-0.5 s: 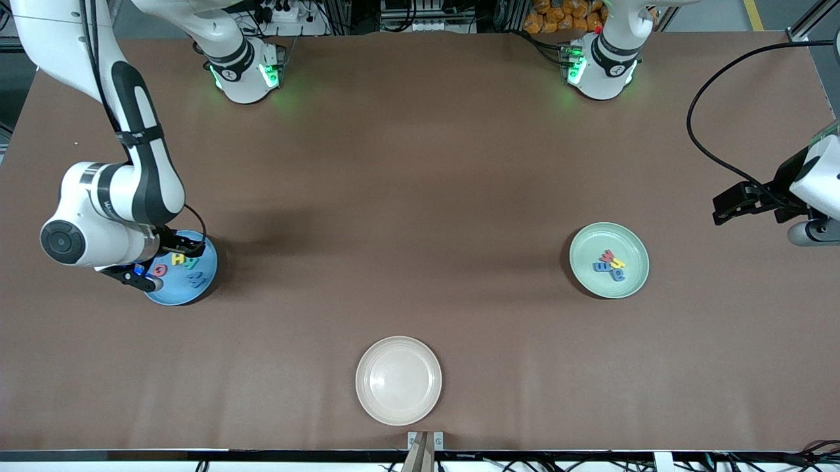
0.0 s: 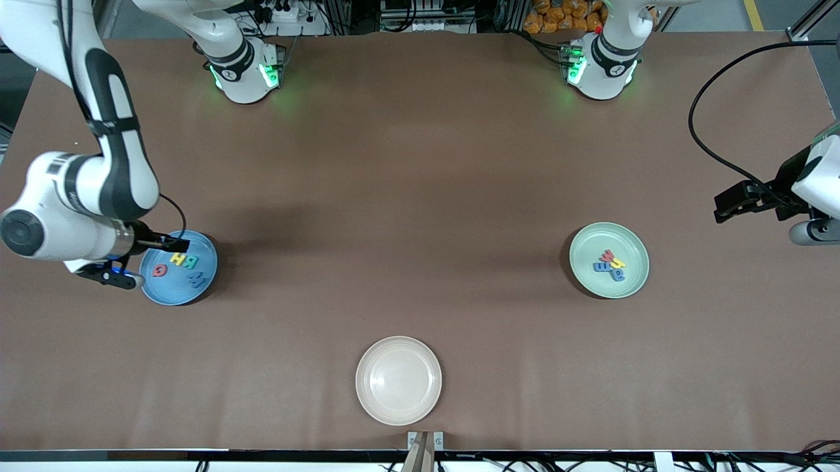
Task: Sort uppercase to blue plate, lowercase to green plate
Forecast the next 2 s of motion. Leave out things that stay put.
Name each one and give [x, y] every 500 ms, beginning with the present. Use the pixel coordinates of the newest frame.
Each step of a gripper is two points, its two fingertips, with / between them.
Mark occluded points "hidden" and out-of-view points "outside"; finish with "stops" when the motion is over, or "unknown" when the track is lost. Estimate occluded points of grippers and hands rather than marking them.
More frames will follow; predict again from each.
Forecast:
robot's left gripper: [719, 219]/[776, 216] [735, 212]/[793, 208] [736, 209]/[795, 205] stops
robot's right gripper: [151, 234]/[186, 243] [141, 215]/[181, 217] [115, 207]/[162, 206] [53, 179]/[108, 178] [40, 166]/[98, 160]

